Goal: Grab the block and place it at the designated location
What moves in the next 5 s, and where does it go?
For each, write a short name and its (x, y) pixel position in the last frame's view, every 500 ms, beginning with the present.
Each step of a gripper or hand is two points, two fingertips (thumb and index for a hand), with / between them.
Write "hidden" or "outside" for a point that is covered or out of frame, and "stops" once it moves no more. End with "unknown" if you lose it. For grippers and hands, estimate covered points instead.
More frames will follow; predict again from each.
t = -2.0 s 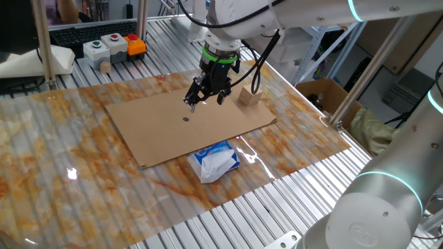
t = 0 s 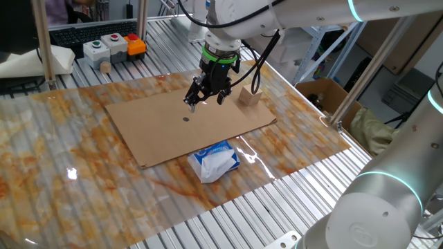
gripper: (191, 111)/(218, 104) (191, 111)/(217, 105) (193, 109)/(216, 111) (195, 107)/(212, 114) (201, 110)/(205, 112) (203, 111)/(203, 111) stops

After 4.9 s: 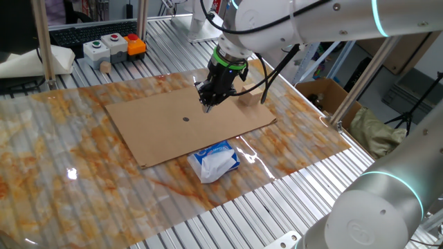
gripper: (205, 111)/(205, 111) (206, 108)/(206, 108) (207, 104)/(207, 104) (209, 96)/(209, 96) (215, 87)/(215, 87) (223, 77)/(223, 77) stops

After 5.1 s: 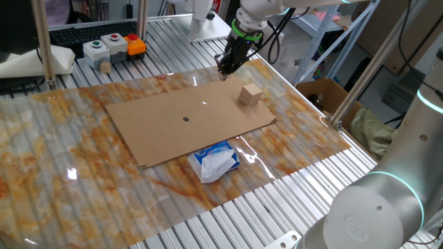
gripper: (222, 79)/(222, 79) (222, 79)/(222, 79) (222, 79)/(222, 79) (222, 79)/(222, 79) (222, 79)/(222, 79) (222, 80)/(222, 80) (224, 78)/(224, 78) (230, 74)/(230, 74) (237, 71)/(237, 71) (243, 70)/(243, 70) (250, 68)/(250, 68)

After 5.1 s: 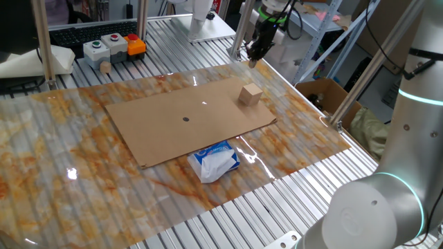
human hand: outside outside (93, 58)/(98, 67) (106, 60)/(110, 67) outside outside outside outside outside outside outside
gripper: (251, 67)/(251, 67) (256, 61)/(256, 61) (259, 60)/(259, 60) (258, 69)/(258, 69) (258, 73)/(258, 73) stops

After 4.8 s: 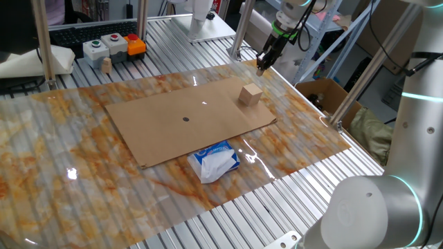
gripper: (258, 75)/(258, 75) (257, 76)/(259, 76) (253, 79)/(259, 77) (249, 83)/(261, 78) (244, 85)/(261, 80) (244, 88)/(260, 83) (242, 89)/(259, 85) (242, 94)/(256, 90) (242, 95)/(256, 92) stops

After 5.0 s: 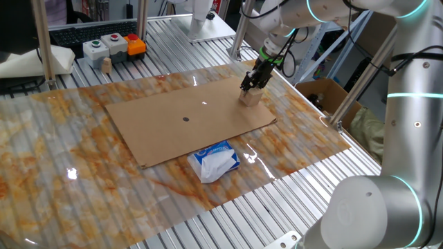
wooden cube: (251, 95) (251, 95) (252, 92) (249, 92) (243, 94) (235, 98) (229, 101) (224, 104) (219, 108) stops
gripper: (243, 95)/(253, 93) (244, 95)/(254, 93) (245, 93)/(255, 92) (240, 91)/(251, 90) (234, 94)/(245, 92) (226, 97)/(238, 96) (219, 100)/(232, 99) (214, 104)/(227, 103) (209, 107)/(223, 106) stops

